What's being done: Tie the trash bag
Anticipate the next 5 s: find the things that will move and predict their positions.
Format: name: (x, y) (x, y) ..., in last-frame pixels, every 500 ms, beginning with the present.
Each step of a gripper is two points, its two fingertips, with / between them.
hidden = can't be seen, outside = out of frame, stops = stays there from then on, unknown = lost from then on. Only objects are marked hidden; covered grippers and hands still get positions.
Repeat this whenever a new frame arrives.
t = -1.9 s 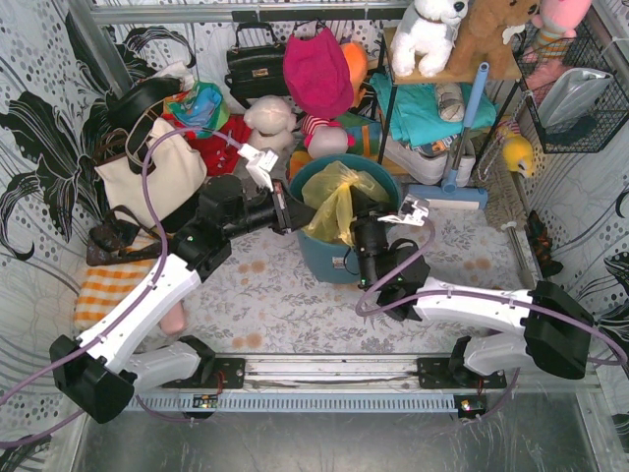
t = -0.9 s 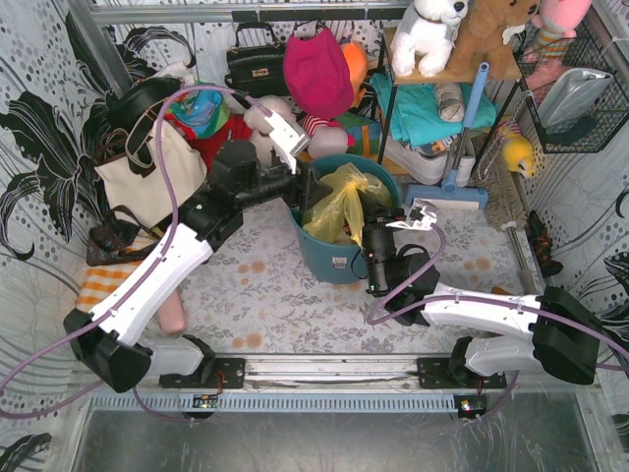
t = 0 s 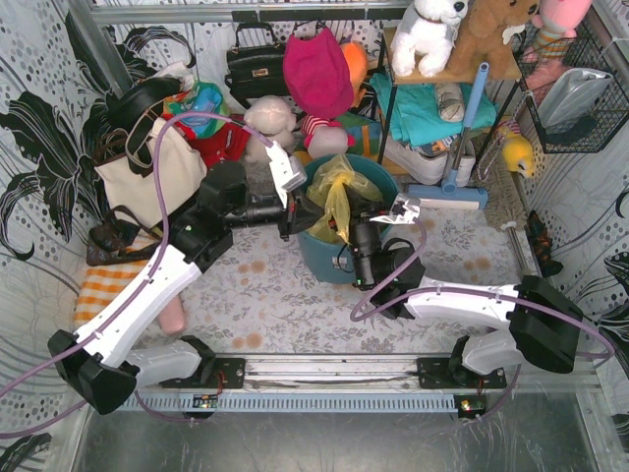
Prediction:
robot's left gripper: (333, 219)/(333, 219) (312, 183)/(323, 198) (321, 167)/(335, 184) (331, 185)/(331, 185) (330, 200)/(330, 200) (333, 212)/(333, 212) (318, 206)/(323, 214) (303, 133)/(321, 141) (319, 142)/(337, 147) (313, 171)/(323, 174) (309, 188)/(317, 190)
robot's right gripper: (337, 179)/(337, 179) (339, 176)/(339, 176) (341, 176)/(341, 176) (335, 179)/(335, 179) (324, 177)/(324, 177) (325, 174)/(325, 174) (329, 174)/(329, 174) (330, 176)/(330, 176) (330, 176)/(330, 176) (327, 178)/(327, 178) (318, 181)/(318, 181)

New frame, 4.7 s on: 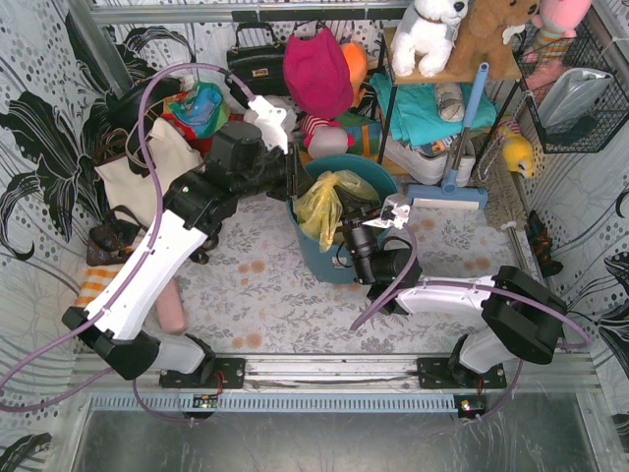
robot's left gripper: (309, 183)/(317, 185) (309, 184)/(318, 187) (323, 187)/(332, 190) (310, 197)/(321, 201) (311, 207)/(323, 210) (285, 203)/(300, 205) (276, 182)/(292, 183) (288, 181)/(306, 185) (302, 180)/(320, 184) (299, 189)/(315, 194) (309, 214)/(323, 220)
robot's right gripper: (326, 179)/(326, 179) (310, 186)/(310, 186) (304, 188)/(304, 188) (309, 184)/(309, 184) (306, 183)/(306, 183) (302, 182)/(302, 182) (300, 183)/(300, 183) (304, 187)/(304, 187) (300, 196)/(300, 196) (301, 188)/(301, 188) (298, 173)/(298, 173)

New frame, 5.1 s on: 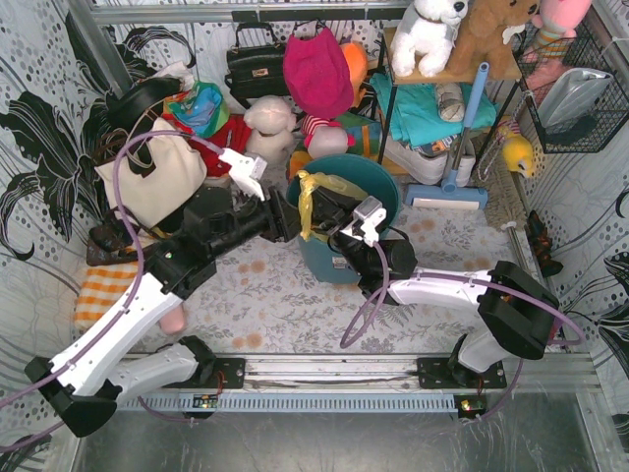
robot's left gripper: (301, 212)/(316, 217) (280, 166)/(297, 168) (297, 176)/(310, 178) (304, 174)/(304, 174) (309, 161)/(309, 161) (317, 159)/(317, 159) (323, 161)/(323, 161) (326, 166)/(326, 166) (324, 170)/(324, 170) (316, 149)/(316, 149) (310, 153)/(310, 153)
robot's right gripper: (298, 174)/(298, 174) (297, 182)/(297, 182) (296, 182)/(296, 182) (295, 184)/(298, 182) (323, 199)/(334, 190) (325, 194)/(341, 182) (313, 211)/(323, 207) (326, 212)/(328, 211) (334, 214)/(334, 214) (338, 227)/(338, 227) (350, 251)/(350, 251)

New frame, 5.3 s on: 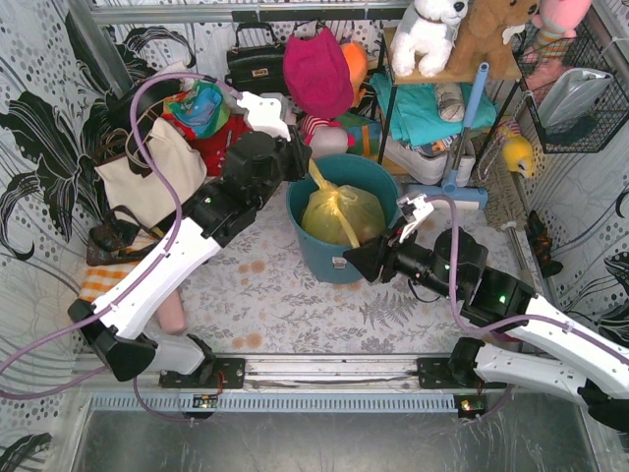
robot's left gripper: (300, 148)/(312, 149) (278, 145)/(311, 146) (296, 156)/(327, 156) (312, 180)/(339, 178) (319, 175)/(336, 173) (333, 156)/(333, 156) (334, 170)/(334, 170) (334, 134)/(334, 134) (334, 147)/(334, 147) (334, 140)/(334, 140) (345, 151)/(345, 151)
robot's right gripper: (344, 253)/(353, 246) (353, 244)/(371, 228) (366, 233)/(390, 217) (342, 240)/(368, 228) (344, 239)/(362, 232) (350, 226)/(350, 226) (359, 249)/(359, 249) (357, 229)/(357, 229) (361, 244)/(361, 244) (369, 246)/(371, 245) (374, 223)/(403, 198)

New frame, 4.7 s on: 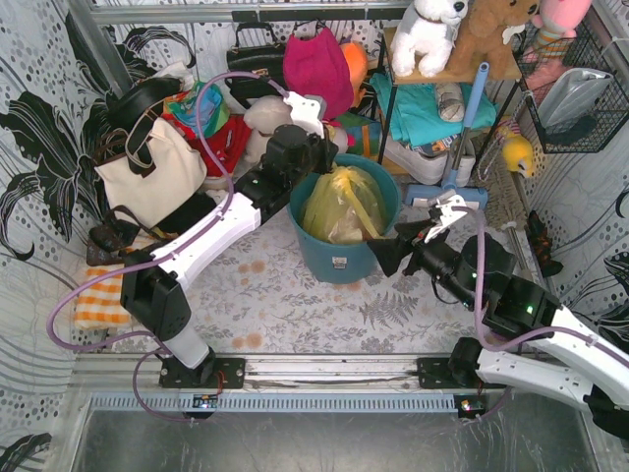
robot's left gripper: (338, 147)/(338, 147) (358, 157)/(358, 157) (373, 167)/(373, 167) (373, 171)/(373, 171) (373, 172)/(373, 172) (366, 161)/(366, 161) (352, 123)/(352, 123) (347, 142)/(347, 142) (348, 124)/(348, 124) (348, 144)/(348, 144) (348, 142)/(348, 142)
robot's right gripper: (368, 240)/(392, 226) (375, 227)/(401, 197) (369, 239)/(387, 205) (344, 240)/(354, 209) (339, 225)/(343, 216) (350, 208)/(350, 208) (345, 188)/(345, 188) (343, 226)/(343, 226) (349, 208)/(349, 208) (359, 225)/(363, 225) (356, 212)/(368, 212)

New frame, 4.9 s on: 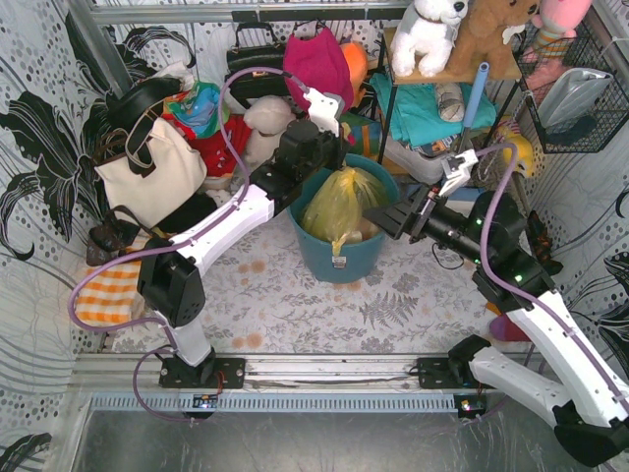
robot's left gripper: (348, 142)/(348, 142) (349, 143)/(349, 143) (349, 143)/(349, 143) (349, 143)/(349, 143) (348, 136)/(348, 136) (350, 118)/(350, 118) (348, 136)/(348, 136) (348, 134)/(348, 134) (335, 130)/(343, 131) (313, 95)/(336, 97) (272, 96)/(304, 97)
robot's right gripper: (364, 212)/(376, 210) (351, 213)/(360, 216) (341, 216)/(343, 218) (325, 222)/(326, 225) (322, 241)/(322, 241) (321, 236)/(321, 236) (323, 251)/(323, 251) (328, 267)/(328, 267) (330, 271)/(328, 270) (346, 238)/(354, 227) (372, 196)/(402, 186)

